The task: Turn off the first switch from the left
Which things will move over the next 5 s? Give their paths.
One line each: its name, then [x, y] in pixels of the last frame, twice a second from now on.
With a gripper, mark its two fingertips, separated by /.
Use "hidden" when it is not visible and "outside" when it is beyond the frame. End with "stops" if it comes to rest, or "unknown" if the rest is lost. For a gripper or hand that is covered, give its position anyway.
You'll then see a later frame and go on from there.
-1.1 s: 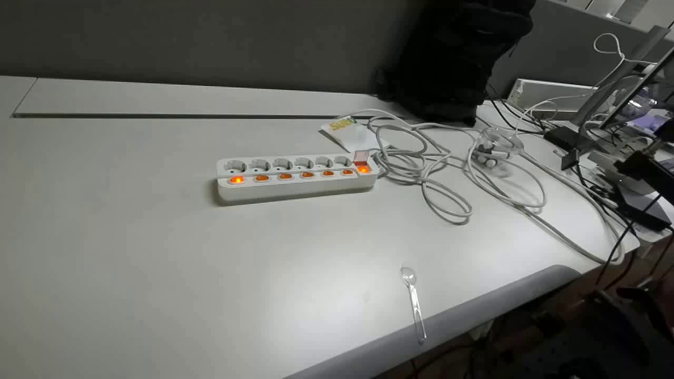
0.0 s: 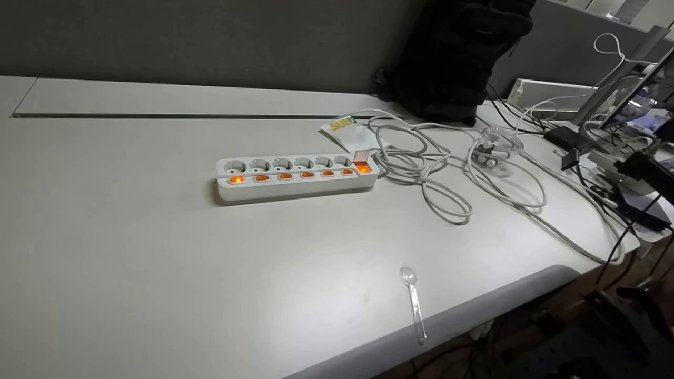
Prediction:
gripper: outside outside [454, 66]/[414, 73] [394, 113]/[352, 116] [398, 109]/[356, 112] [366, 119]/[324, 127] [298, 135]/[262, 145] [257, 148]/[244, 150] [251, 145]/[250, 145] [247, 160]/[247, 161] [239, 175]/[239, 176]

